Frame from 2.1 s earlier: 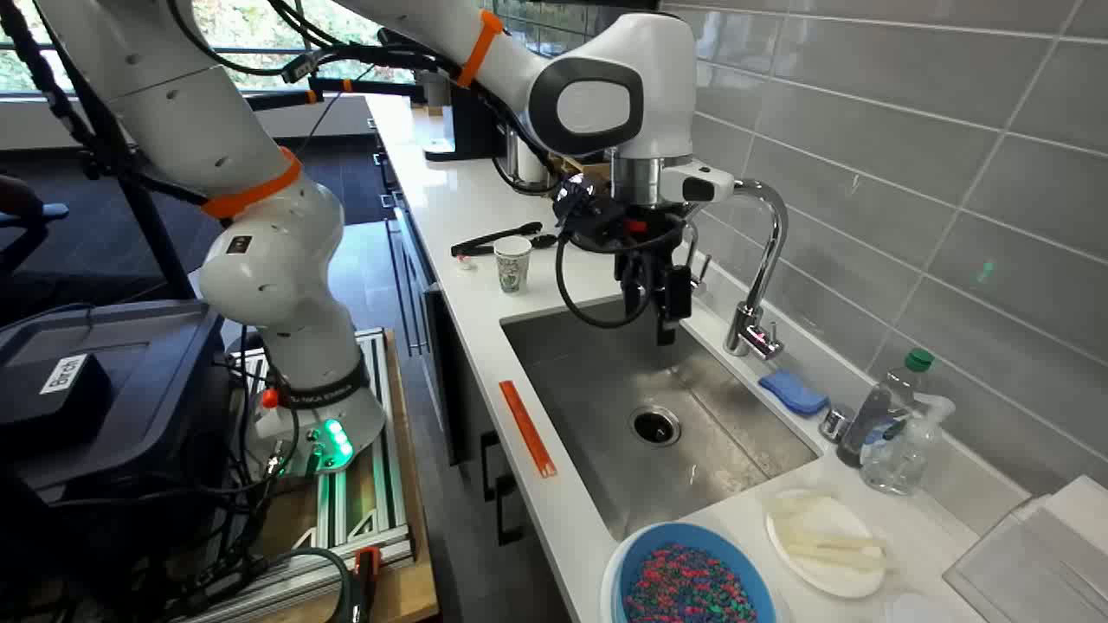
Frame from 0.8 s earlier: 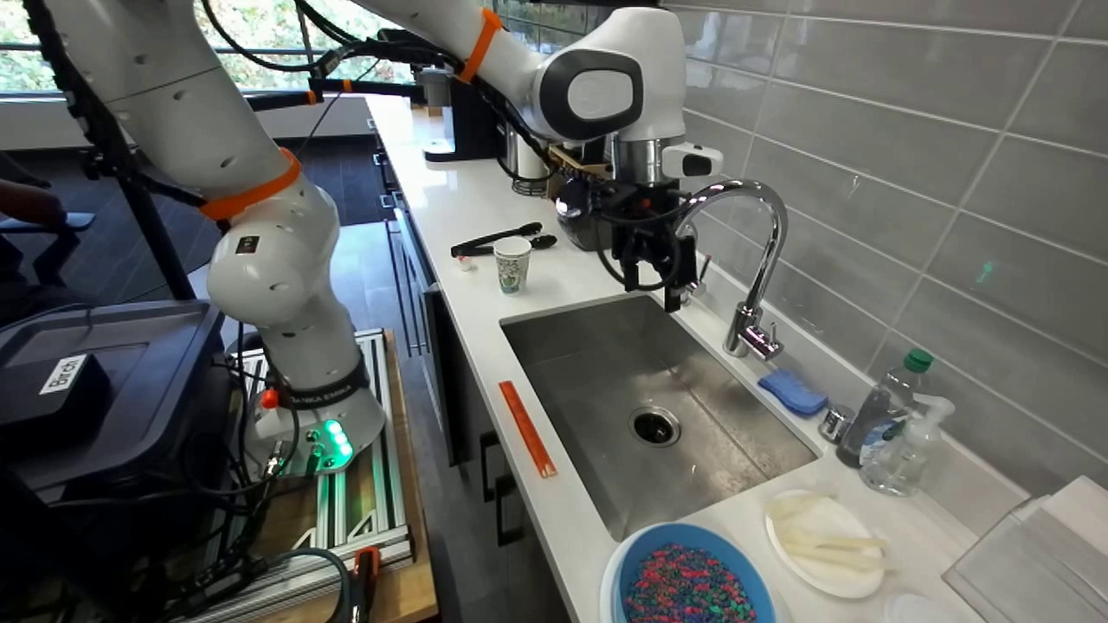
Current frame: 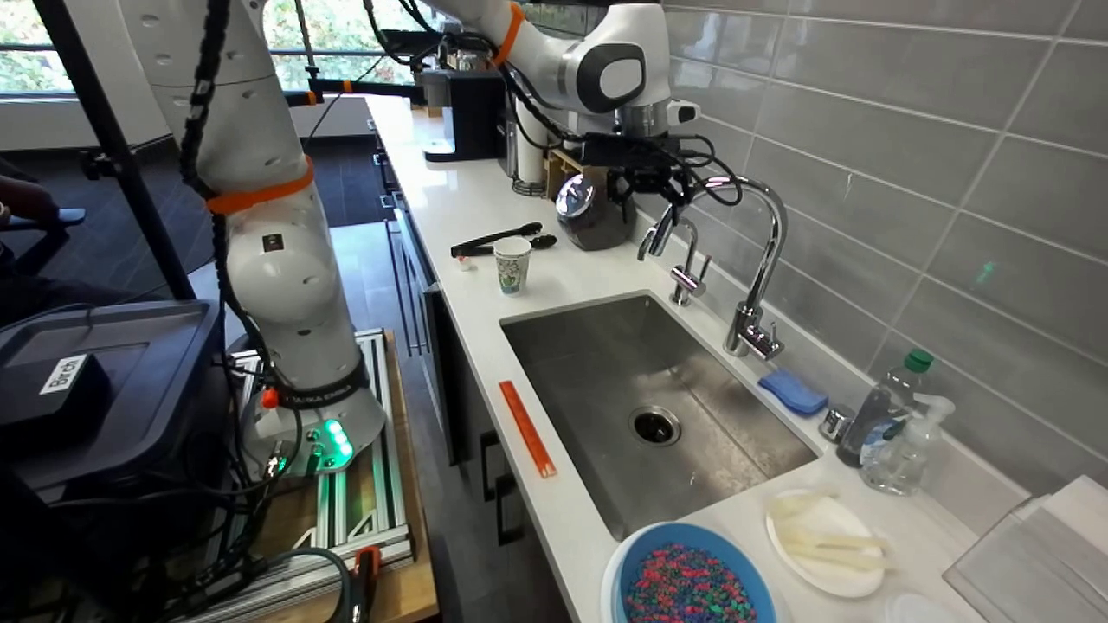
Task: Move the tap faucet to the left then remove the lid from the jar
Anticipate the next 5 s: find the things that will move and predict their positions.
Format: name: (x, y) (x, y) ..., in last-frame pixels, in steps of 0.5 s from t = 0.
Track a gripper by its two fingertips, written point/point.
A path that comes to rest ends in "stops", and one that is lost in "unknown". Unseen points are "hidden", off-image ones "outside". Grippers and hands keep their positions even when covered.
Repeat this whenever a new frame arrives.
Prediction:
gripper: (675, 224)/(629, 222) (662, 209)/(619, 212) (655, 204)/(611, 206) (646, 189)/(601, 190) (645, 187)/(600, 188) (608, 173)/(568, 175) (590, 177)/(553, 179) (581, 180)/(546, 182) (580, 180)/(546, 182) (569, 177)/(535, 179) (566, 180)/(534, 182)

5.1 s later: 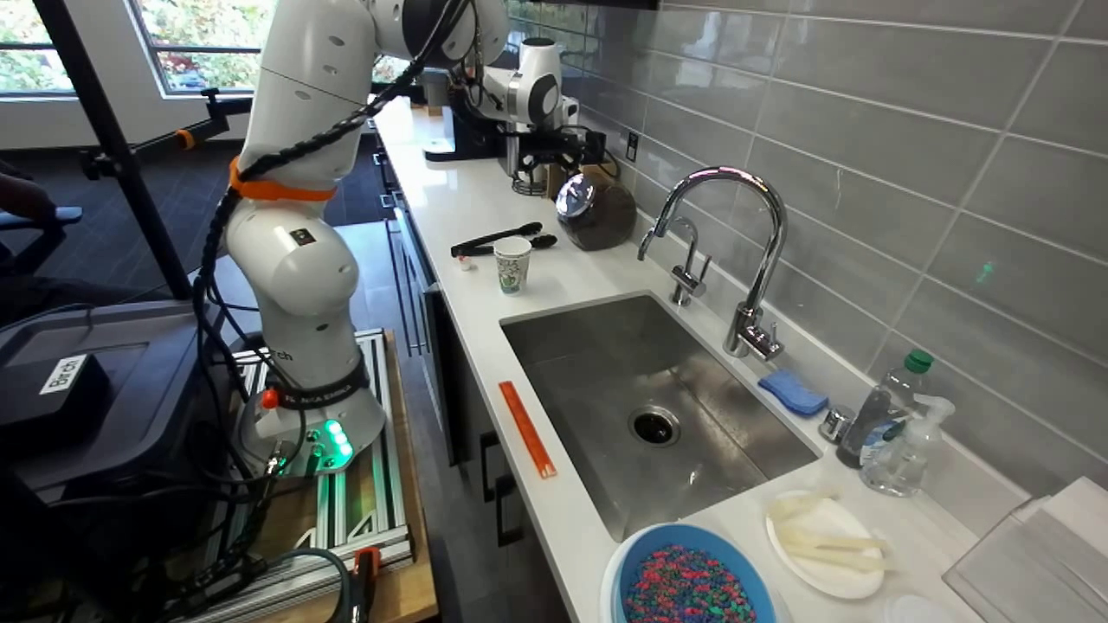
gripper: (567, 181)/(535, 183) (568, 178)/(537, 180) (568, 179)/(537, 180) (571, 178)/(541, 180) (574, 182)/(544, 185) (574, 183)/(545, 186) (580, 185)/(551, 189) (584, 186)/(557, 191) stops

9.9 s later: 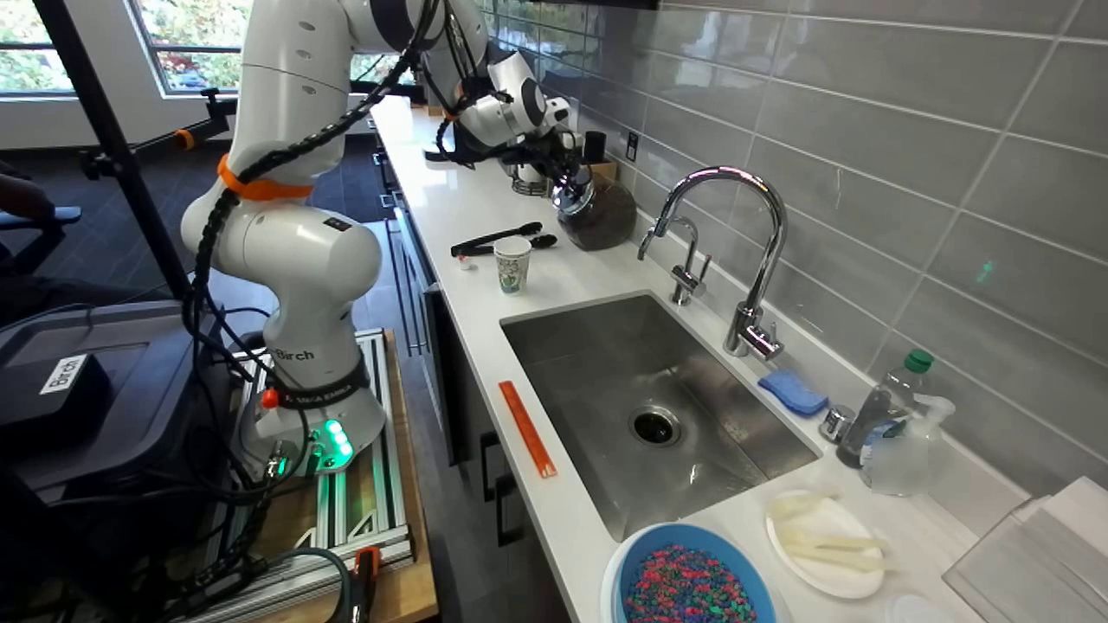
shiny metal jar lid: (571, 194) (570, 200) (568, 211) (565, 225) (562, 236) (559, 242) (557, 248) (556, 253) (556, 258) stops
gripper: (574, 185)/(561, 186) (575, 191)/(561, 191) (574, 206)/(560, 205) (571, 220)/(557, 217) (568, 232)/(553, 228) (566, 236)/(551, 233) (564, 246)/(550, 242) (564, 251)/(550, 247) stops

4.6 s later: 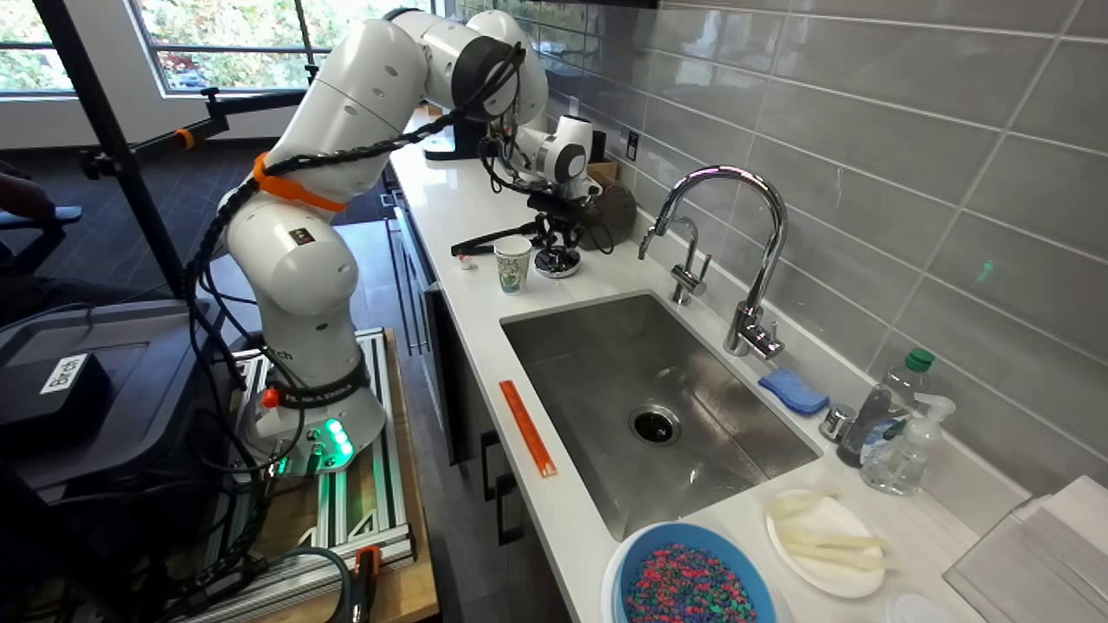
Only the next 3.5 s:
gripper: (564, 258)/(550, 254) (568, 258)/(546, 251) (574, 251)/(545, 243) (578, 233)/(548, 225) (576, 215)/(545, 209) (566, 196)/(536, 191) (550, 186)/(524, 181) (537, 188)/(517, 181)

